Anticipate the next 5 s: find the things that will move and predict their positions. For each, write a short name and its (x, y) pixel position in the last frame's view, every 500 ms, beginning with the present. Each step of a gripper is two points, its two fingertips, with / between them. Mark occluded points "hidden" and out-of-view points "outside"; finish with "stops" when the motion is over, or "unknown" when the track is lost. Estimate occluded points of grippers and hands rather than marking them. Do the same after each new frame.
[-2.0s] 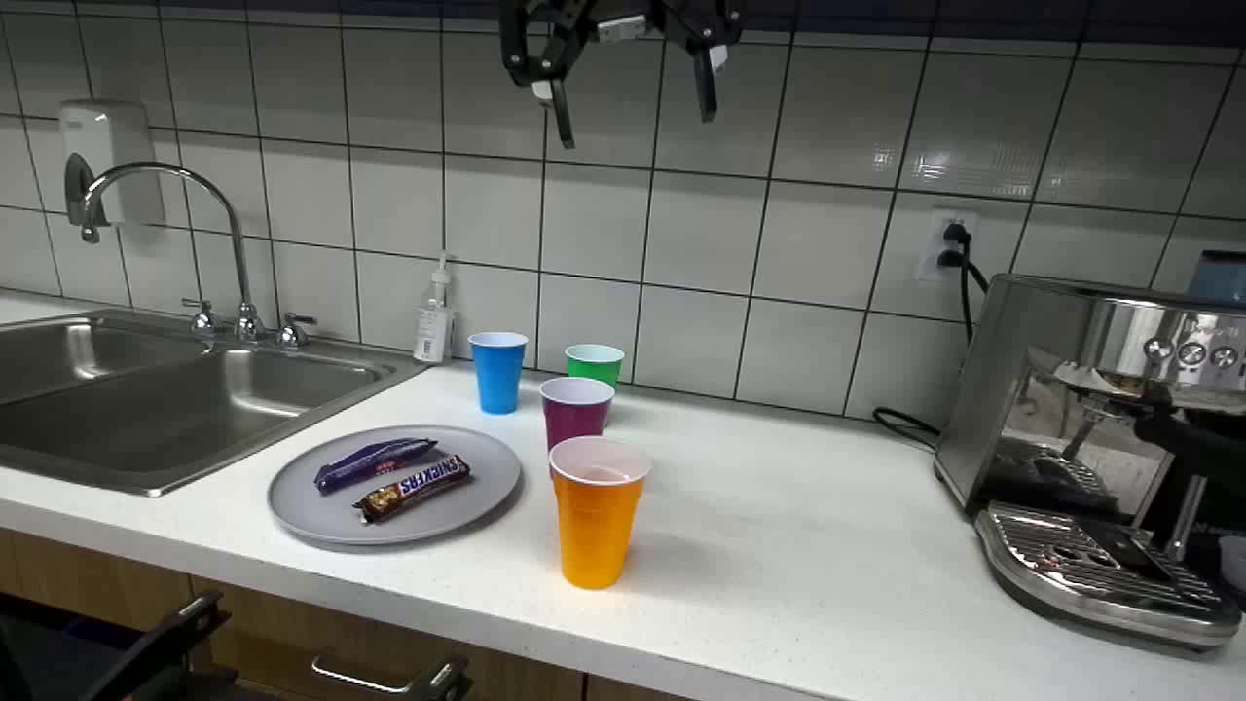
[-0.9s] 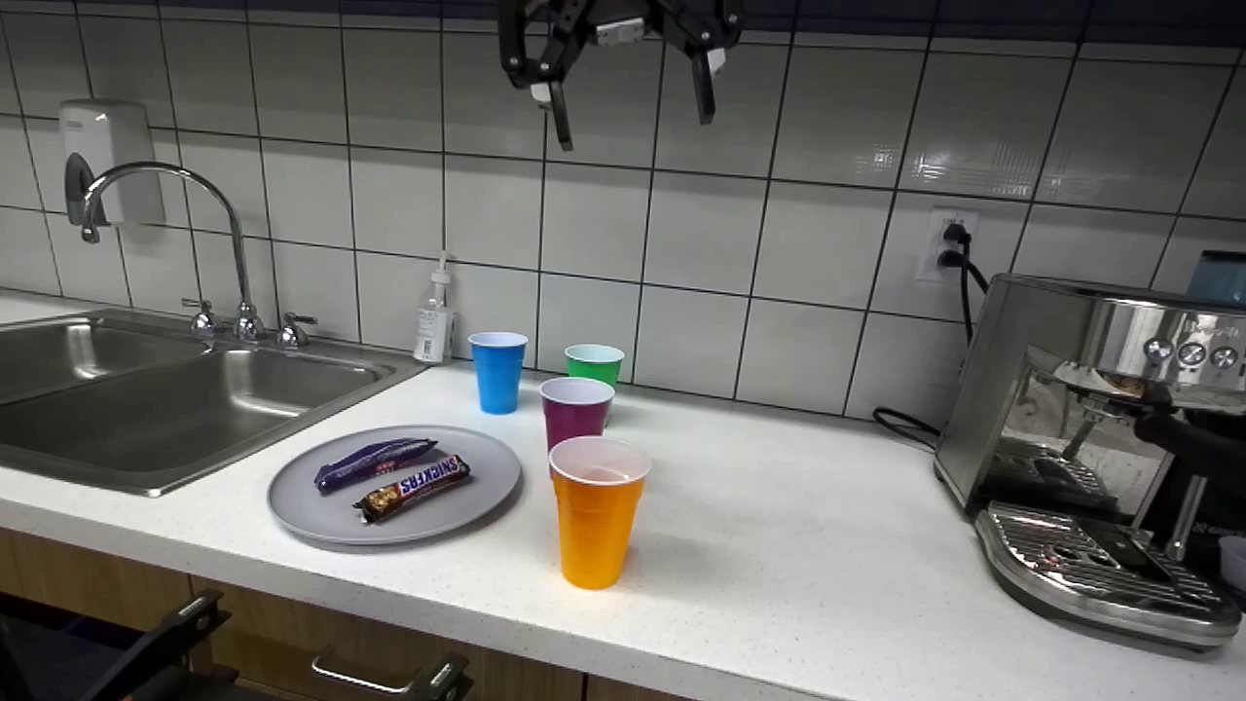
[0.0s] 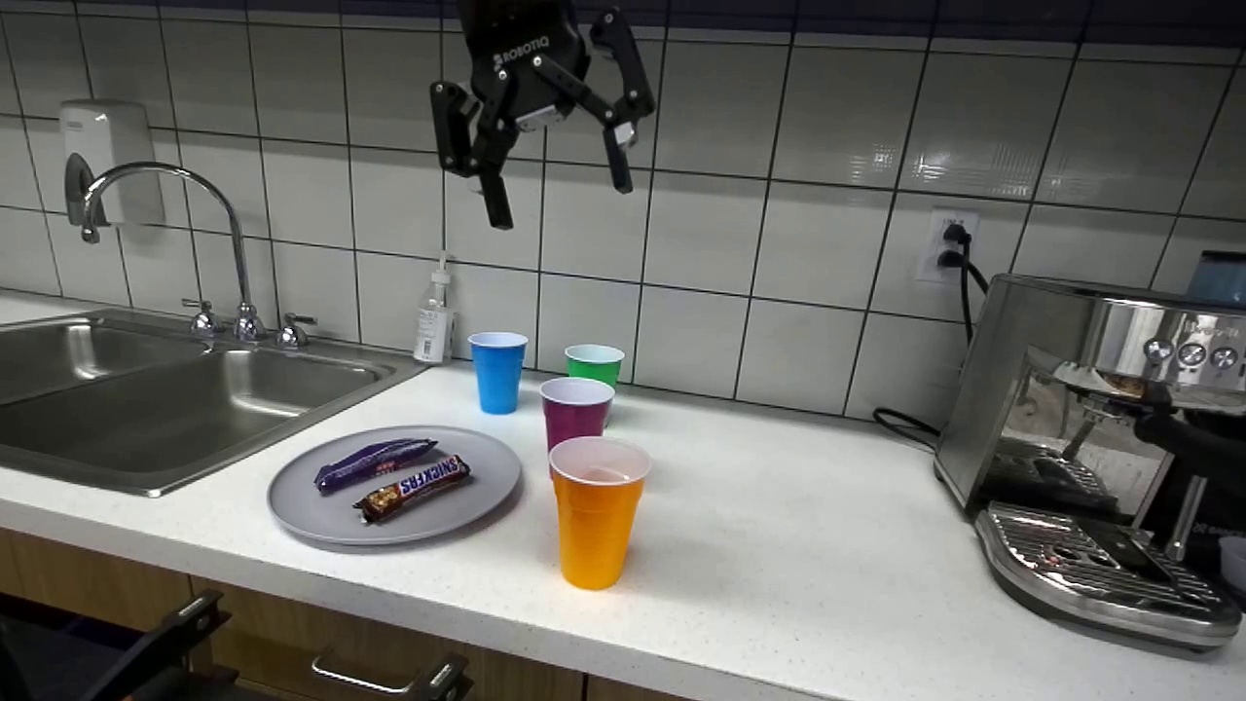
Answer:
gripper: (626, 191)/(511, 225) (571, 232)/(468, 255) (542, 275)/(451, 291) (497, 315)/(419, 328) (463, 351)/(401, 359) (453, 380)/(395, 382) (447, 394)/(388, 394) (447, 396)/(388, 396) (448, 440)/(388, 431) (444, 467)/(386, 450) (429, 478)/(371, 459)

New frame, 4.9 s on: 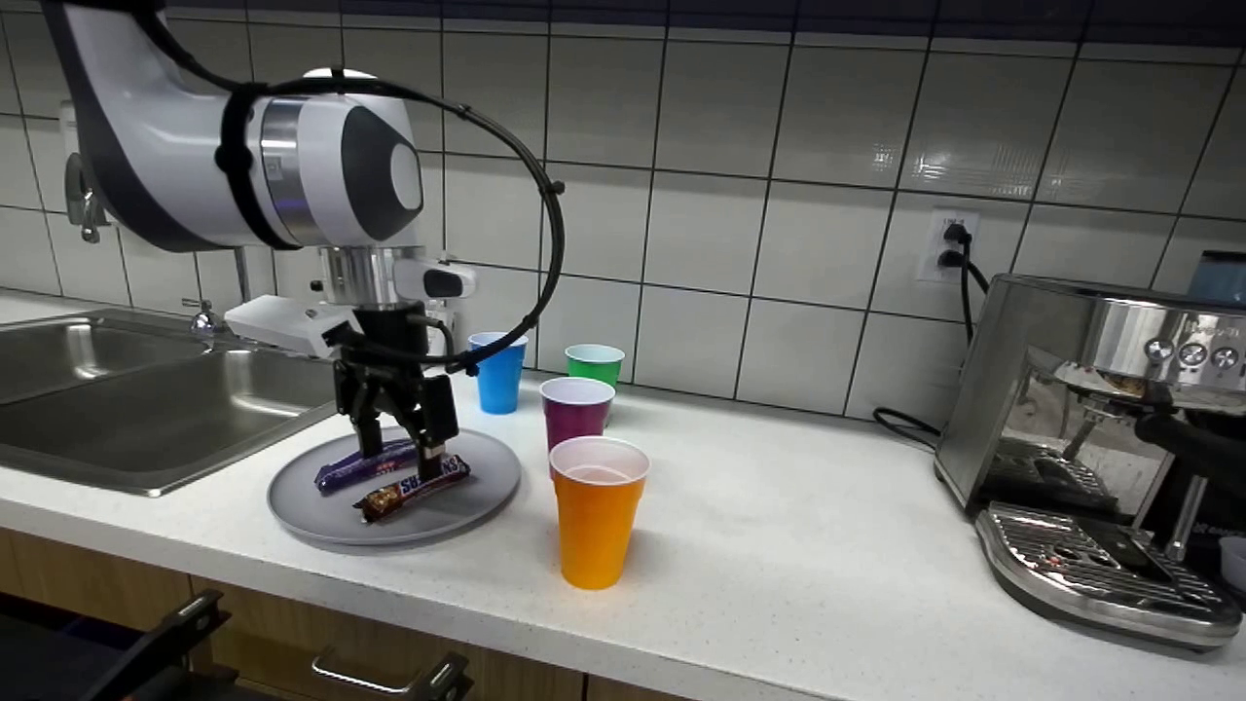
Snickers bar: (413, 489) (413, 489) (413, 489) (413, 489) (413, 489) (416, 489) (419, 485) (428, 457) (462, 414) (497, 369) (545, 351)
gripper: (429, 475)/(371, 456) (433, 486)/(376, 466) (434, 499)/(381, 479) (435, 501)/(383, 483) (439, 501)/(407, 489) (430, 494)/(421, 491) (430, 492)/(421, 489) (438, 465)/(430, 462) (463, 423)/(454, 420) (503, 370)/(495, 368) (555, 361)/(547, 358)

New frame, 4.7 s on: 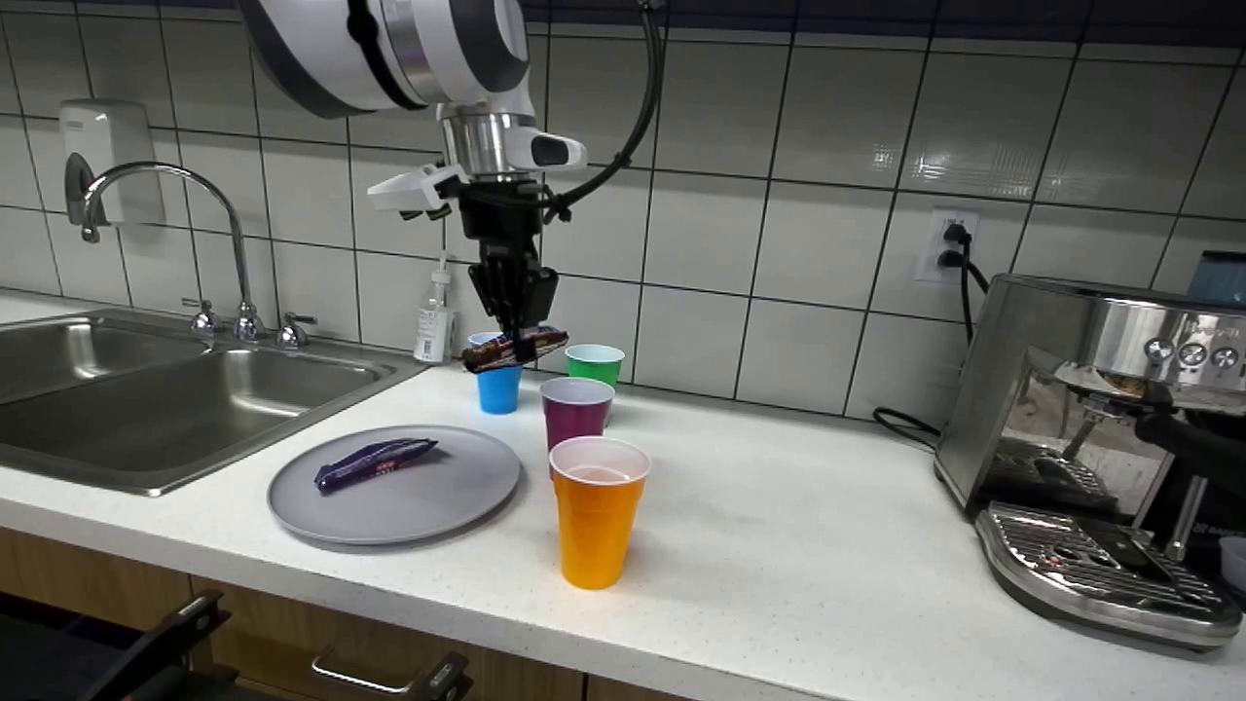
Snickers bar: (514, 349) (571, 353) (625, 368) (675, 398) (718, 431) (714, 474) (704, 495) (703, 501) (703, 512) stops
gripper: (525, 360)/(517, 358) (583, 362)/(575, 359) (637, 376)/(630, 374) (699, 401)/(691, 398) (733, 444)/(725, 441) (722, 493)/(716, 488) (712, 511)/(706, 506) (711, 517)/(704, 510) (714, 510)/(689, 489) (721, 462)/(683, 441) (726, 415)/(678, 399)

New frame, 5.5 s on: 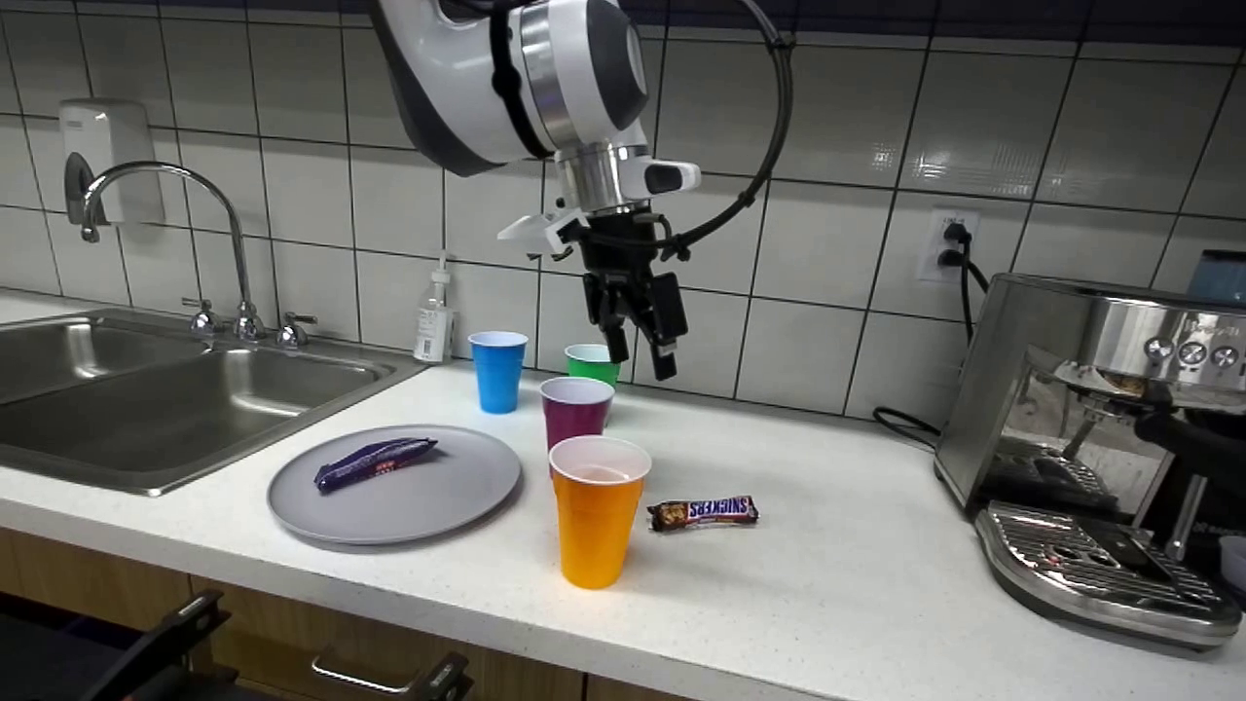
gripper: (667, 378)/(620, 365) (581, 365)/(538, 350) (528, 373)/(486, 356) (487, 403)/(445, 385) (461, 427)/(420, 407) (430, 447)/(388, 429) (413, 451)/(373, 432) (409, 460)/(370, 440) (403, 469)/(369, 452) (390, 470)/(379, 465) (388, 468)/(381, 464)

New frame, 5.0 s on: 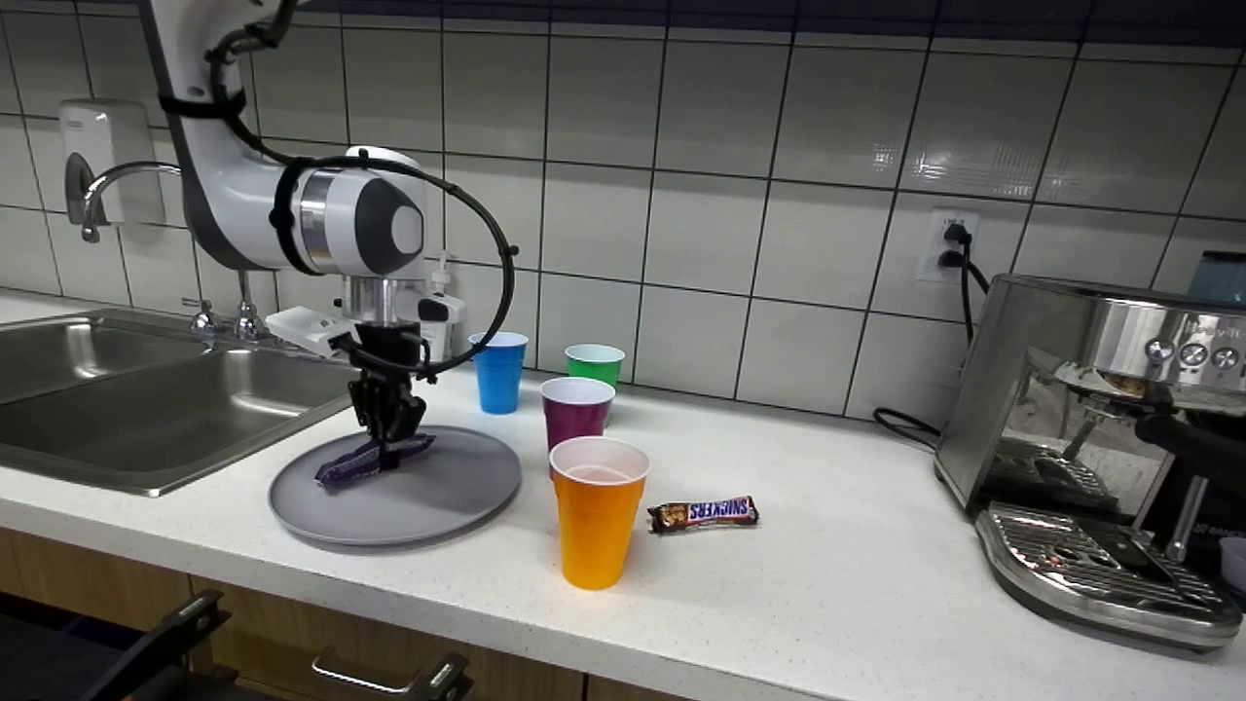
purple candy bar: (372, 458) (381, 428) (390, 398) (401, 389) (407, 400) (403, 398) (402, 403) stops
gripper: (388, 468)/(381, 464) (394, 435)/(387, 431) (402, 402)/(396, 399) (413, 400)/(408, 397) (419, 412)/(414, 408) (412, 406)/(408, 403) (412, 409)/(397, 398) (422, 410)/(394, 389) (428, 391)/(399, 373) (436, 379)/(404, 362) (439, 379)/(408, 362)

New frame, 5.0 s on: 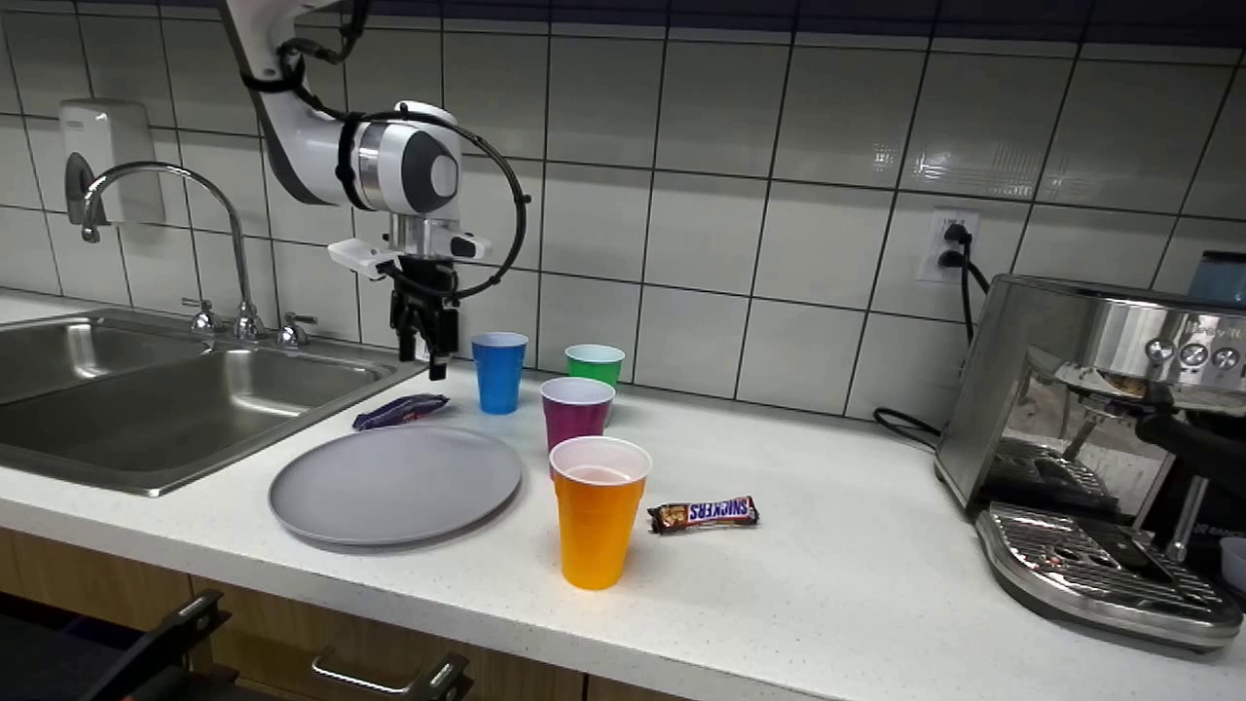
blue plastic cup: (498, 372) (498, 372) (498, 372) (498, 372) (498, 372) (495, 373) (492, 374) (487, 364) (481, 347) (462, 337) (428, 339)
gripper: (439, 379)/(408, 362) (453, 351)/(428, 334) (479, 349)/(463, 330) (486, 359)/(481, 338) (485, 379)/(486, 357) (487, 378)/(489, 362) (489, 372)/(489, 370) (490, 367)/(490, 366) (484, 346)/(484, 345) (460, 332)/(460, 331) (430, 334)/(430, 333)

